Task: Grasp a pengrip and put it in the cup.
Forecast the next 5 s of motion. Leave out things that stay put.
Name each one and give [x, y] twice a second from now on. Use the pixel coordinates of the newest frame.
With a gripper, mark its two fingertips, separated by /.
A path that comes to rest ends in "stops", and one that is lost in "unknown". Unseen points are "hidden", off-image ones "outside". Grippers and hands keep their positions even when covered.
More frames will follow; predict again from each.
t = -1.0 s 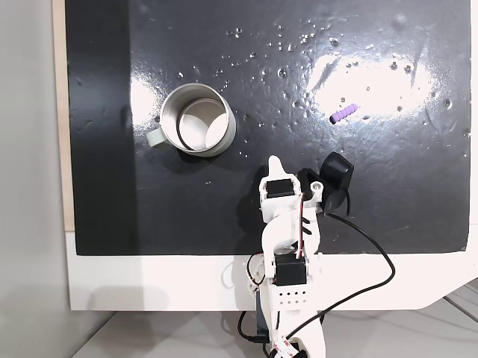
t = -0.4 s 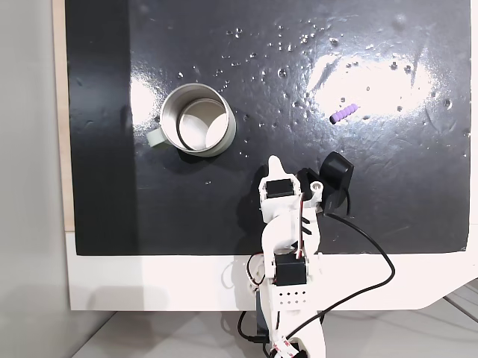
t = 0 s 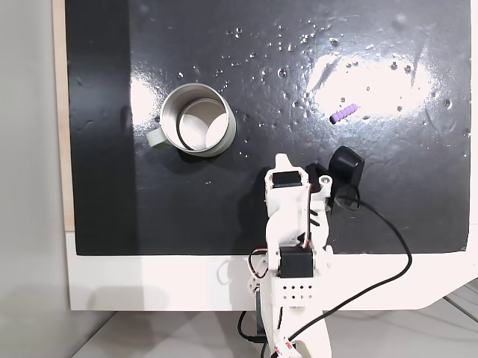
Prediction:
gripper: [287, 155]/[287, 155] [313, 123]/[313, 123] [334, 103]/[334, 103] [341, 115]/[336, 97] [363, 125]/[357, 106] [358, 125]/[350, 105] [351, 122]/[350, 121] [324, 114]/[324, 113] [236, 119]/[235, 118] [201, 118]/[200, 117] [202, 118]/[175, 86]

